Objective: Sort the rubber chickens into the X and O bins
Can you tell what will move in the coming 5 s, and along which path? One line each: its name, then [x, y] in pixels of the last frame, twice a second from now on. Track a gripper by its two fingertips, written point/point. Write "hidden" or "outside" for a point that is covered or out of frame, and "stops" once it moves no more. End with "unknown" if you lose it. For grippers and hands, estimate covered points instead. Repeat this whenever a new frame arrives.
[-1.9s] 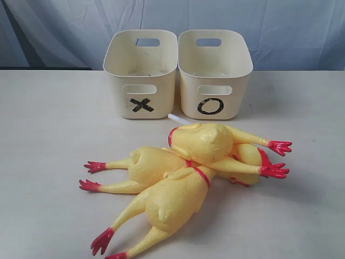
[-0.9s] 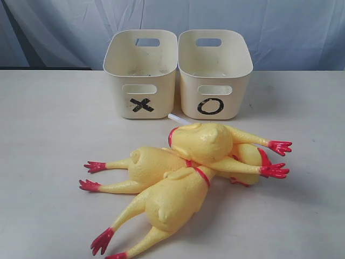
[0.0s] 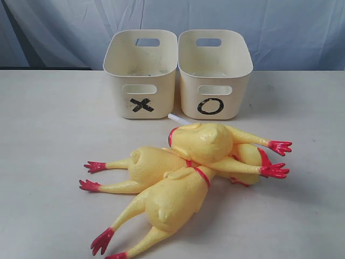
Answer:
robot's left gripper: outside outside outside outside [31, 44]/[31, 45] [94, 26]/[94, 26] [164, 71]/[164, 71] [206, 107]/[211, 118] [232, 99]/[250, 135] [221, 99]/[249, 142] [212, 108]/[244, 152]

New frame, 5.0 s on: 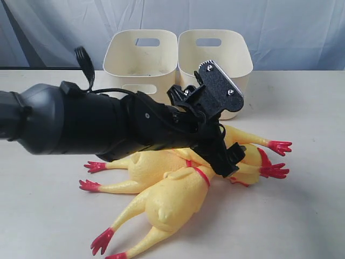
headless rubber chicken body: [217, 147] [217, 147] [215, 147] [215, 144] [221, 126] [219, 79] [181, 21] [160, 9] [160, 24] [158, 24] [150, 36]
robot's left gripper: [212, 108]/[244, 152] [203, 110]/[238, 148] [202, 120]/[237, 156] [207, 126]/[232, 152] [213, 110]/[240, 136] [213, 50]/[243, 83] outside/[199, 21] outside/[172, 6] [160, 6]/[180, 29] [152, 7]/[173, 12] [146, 23]/[165, 25]

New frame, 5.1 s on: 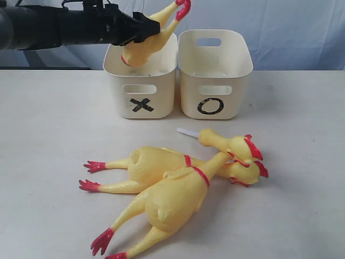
headless rubber chicken body: [148, 39] [135, 44] [133, 44] [147, 64] [148, 69] [144, 68] stops
robot's left gripper: [140, 28]/[159, 28] [126, 33]/[146, 26] [124, 34]/[144, 26] [121, 41]/[148, 28] [128, 43]/[153, 32] [148, 28]/[149, 28] [170, 73]/[170, 73] [209, 98]/[209, 100] [238, 114]/[229, 149] [244, 120]/[235, 156] [252, 126]/[242, 161]

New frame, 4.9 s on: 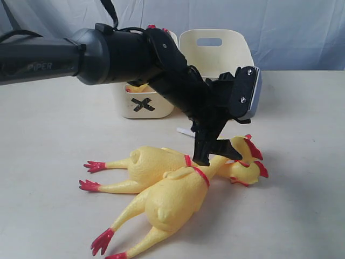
rubber chicken head with white tube: [228, 144] [228, 144] [227, 145] [229, 134] [231, 74] [195, 39] [160, 23] [150, 37] [157, 55] [161, 58] [161, 58]
robot's left gripper: [250, 124]/[241, 159] [255, 132]/[247, 165] [252, 143]/[246, 164] [255, 135]/[252, 144] [259, 71]/[257, 81] outside outside [156, 12]/[161, 16] [144, 9]/[162, 22] [133, 5]/[156, 19] outside/[146, 2]

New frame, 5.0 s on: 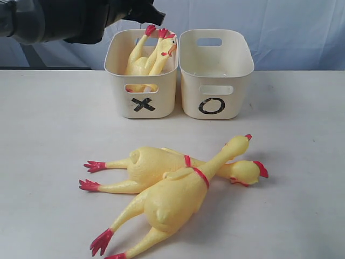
robot's left gripper: outside/[148, 1] outside/[107, 3] outside/[60, 6] outside outside outside outside outside outside outside outside
robot's right gripper: outside outside outside outside outside outside outside outside [293, 146]/[293, 146] [227, 160]/[231, 161] [208, 154]/[227, 168]

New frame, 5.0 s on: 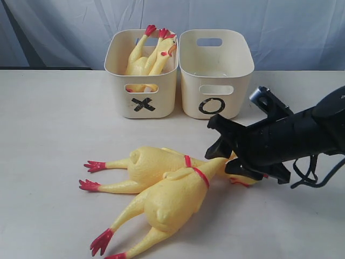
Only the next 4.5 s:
whole rubber chicken: [175, 198] [175, 198] [173, 201] [170, 206] [169, 169] [169, 104] [182, 40] [219, 7] [238, 1] [243, 2]
robot's right gripper: [208, 154]/[227, 168] [204, 161]/[222, 177] [201, 156]/[217, 174] [200, 163]/[207, 171] [188, 119]/[195, 125] [181, 47]/[189, 50] outside outside outside outside

